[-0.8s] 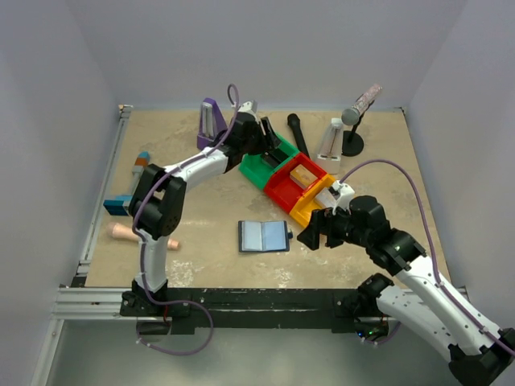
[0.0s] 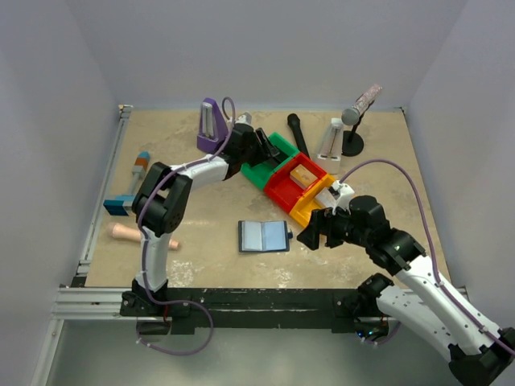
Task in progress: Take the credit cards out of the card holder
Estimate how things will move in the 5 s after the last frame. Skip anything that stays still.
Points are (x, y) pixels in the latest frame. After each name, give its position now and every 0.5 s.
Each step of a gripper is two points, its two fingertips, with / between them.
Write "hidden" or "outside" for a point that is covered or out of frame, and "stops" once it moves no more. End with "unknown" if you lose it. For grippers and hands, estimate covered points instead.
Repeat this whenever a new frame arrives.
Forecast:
black credit card: (276, 156) (276, 156) (276, 156) (276, 155) (276, 154) (276, 154) (276, 154) (276, 154) (275, 154) (274, 151) (273, 145)
robot's left gripper: (267, 157)/(278, 151) (270, 155)/(278, 150) (272, 156)/(280, 151) (265, 159)/(274, 153) (266, 155)/(273, 149) (268, 155)/(275, 150) (270, 155)/(276, 150) (274, 152)/(277, 150) (274, 152)/(274, 152) (271, 154)/(271, 154) (270, 142)/(270, 142)

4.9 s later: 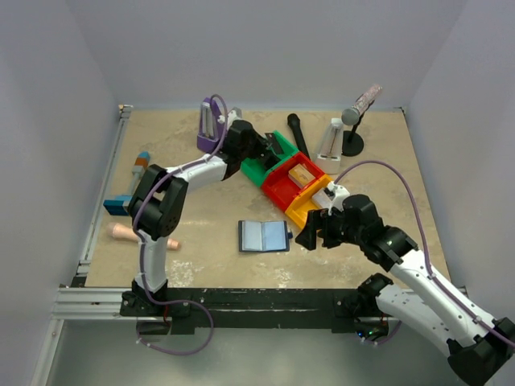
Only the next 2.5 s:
black credit card: (274, 144) (271, 150) (269, 156) stops
robot's left gripper: (270, 142)/(270, 142) (261, 155)/(261, 155) (261, 157)/(261, 157) (259, 159)/(260, 158) (255, 162)/(259, 158) (242, 158)/(251, 151)

